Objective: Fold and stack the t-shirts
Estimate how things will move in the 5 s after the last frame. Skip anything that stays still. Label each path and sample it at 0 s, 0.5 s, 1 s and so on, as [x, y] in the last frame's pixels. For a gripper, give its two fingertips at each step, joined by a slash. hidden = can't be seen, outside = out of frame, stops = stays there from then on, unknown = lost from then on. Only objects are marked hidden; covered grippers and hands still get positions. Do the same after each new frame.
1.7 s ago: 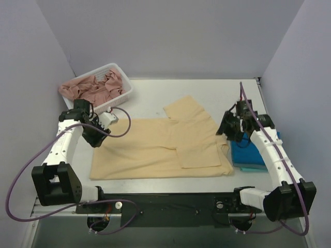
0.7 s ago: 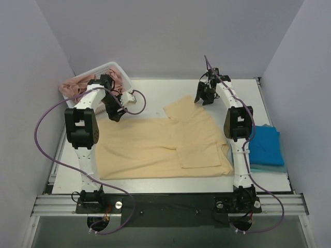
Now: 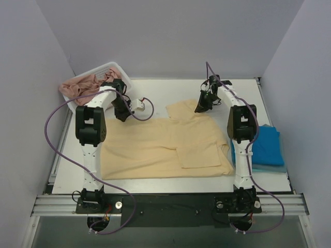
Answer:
pale yellow t-shirt: [163, 145] [163, 150] [162, 154] [162, 157] [162, 156] [161, 154] stops
robot's left gripper: [125, 121]/[125, 122] [121, 128]/[121, 128] [116, 142]/[116, 142] [99, 143]/[102, 153] [92, 147]/[94, 156] [94, 145]/[94, 145] [93, 145]/[93, 145] [95, 129]/[98, 141] [162, 126]/[166, 132] [176, 133]/[182, 137] [177, 137]/[180, 138]
robot's right gripper: [195, 112]/[196, 113] [199, 114]/[200, 115] [202, 132]/[204, 133] [203, 136]/[204, 136] [203, 135]/[204, 136] [203, 133]/[204, 134] [203, 145]/[204, 145] [205, 149]/[211, 151] [205, 145]/[211, 148] [208, 145]/[209, 145] [208, 145]/[209, 145]

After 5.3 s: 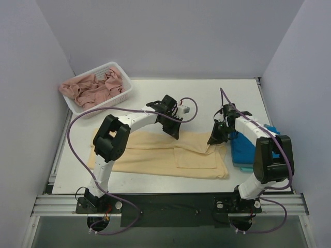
robot's left gripper: [178, 139]/[178, 139] [173, 148]/[173, 148] [173, 149]/[173, 149] [172, 149]/[172, 149] [172, 148]/[172, 148] [175, 141]/[178, 144] [178, 144]/[180, 146] [177, 148]/[178, 150] [174, 143]/[175, 146] [125, 127]/[125, 127] [107, 144]/[107, 144]
robot's right gripper: [208, 143]/[209, 144] [208, 150]/[209, 151] [207, 147]/[211, 148] [209, 142]/[210, 142] [206, 155]/[209, 156] [207, 143]/[212, 146] [209, 145]/[216, 147] [203, 147]/[204, 148] [209, 150]/[211, 151] [215, 134]/[216, 135] [201, 109]/[202, 110]

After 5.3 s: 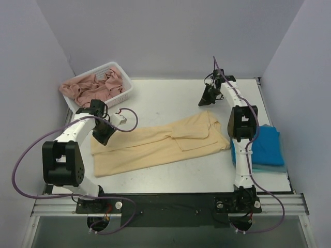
pale yellow t-shirt: [160, 145] [160, 145] [160, 144] [160, 142] [159, 142] [159, 142] [162, 137] [168, 132] [174, 128] [181, 124] [183, 128]
robot's left gripper: [106, 144]/[106, 144] [101, 139]/[106, 145] [102, 153]/[102, 153] [104, 162]/[104, 162] [101, 150]/[105, 160] [106, 141]/[106, 141] [108, 143]/[108, 143] [125, 155]/[124, 163] [132, 158]/[130, 169] [126, 153]/[127, 166] [129, 156]/[128, 169]
robot's right gripper: [199, 104]/[200, 105] [207, 104]/[213, 106] [205, 115]/[207, 116] [201, 101]/[202, 102] [207, 97]/[214, 101] [219, 127]/[227, 130] [217, 126]/[218, 127] [220, 92]/[223, 97] [206, 100]/[217, 100] [166, 182]/[165, 171] [157, 181]/[157, 179]

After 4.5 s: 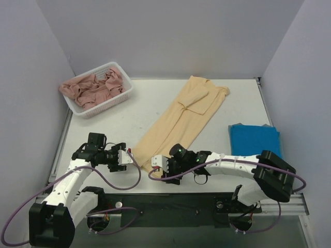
pale yellow t-shirt: [180, 124] [183, 128] [186, 131] [189, 132] [191, 130] [193, 127] [194, 120] [195, 117] stops
robot's left gripper: [127, 153]/[127, 166] [129, 156]/[128, 169] [141, 166]/[134, 181] [153, 172]/[143, 184] [153, 177]/[153, 177] [164, 149]/[164, 149] [174, 121]/[174, 121] [178, 109]/[178, 109] [178, 110]/[178, 110] [166, 90]/[169, 100] [169, 130]/[165, 142]
robot's right gripper: [166, 182]/[165, 170] [157, 181]/[156, 179] [180, 189]/[179, 187] [186, 191]/[185, 189] [188, 191]/[188, 190] [194, 163]/[195, 162] [203, 133]/[204, 132] [206, 122]/[207, 121] [206, 118]/[207, 117] [207, 112]/[213, 106] [201, 157]/[203, 149]

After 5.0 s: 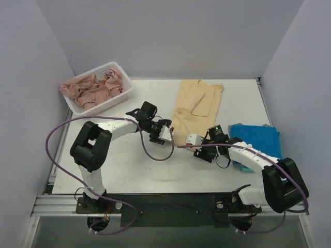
pale yellow t-shirt: [195, 116] [196, 115] [186, 127] [169, 156] [165, 155] [164, 149] [167, 140] [168, 136] stops
robot's left gripper: [170, 130]/[166, 142] [169, 139]/[169, 139] [158, 153]/[158, 153] [137, 183]/[137, 183] [140, 168]/[140, 168] [146, 127]/[146, 127] [154, 115]/[154, 115] [154, 112]/[155, 112] [147, 98]/[149, 101] [156, 115]/[156, 115] [152, 113]/[152, 113]
robot's right gripper: [201, 158]/[202, 149] [201, 153]/[202, 151] [195, 167]/[195, 166] [184, 197]/[183, 195] [185, 173]/[185, 171] [187, 140]/[188, 138] [192, 125]/[193, 124] [191, 120]/[192, 119] [197, 107]/[200, 107] [187, 122]/[188, 122] [191, 114]/[192, 114]

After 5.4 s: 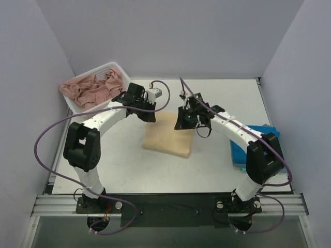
pale yellow t-shirt: [169, 134] [168, 135] [167, 136] [167, 136] [171, 137] [197, 146] [230, 152] [247, 147] [252, 146] [256, 146] [258, 147]
robot's left gripper: [155, 121]/[155, 121] [149, 148]/[149, 148] [148, 137]/[151, 138] [146, 146]/[149, 146] [144, 142]/[152, 144] [138, 125]/[150, 129] stops
robot's right gripper: [175, 129]/[177, 129] [186, 154]/[188, 154] [189, 134]/[201, 139] [181, 130]/[186, 134] [185, 134]/[186, 135] [210, 144]/[211, 144] [239, 138]/[241, 137] [256, 130]/[259, 129] [268, 131]/[270, 130] [273, 135]/[275, 134] [280, 136]/[282, 135]

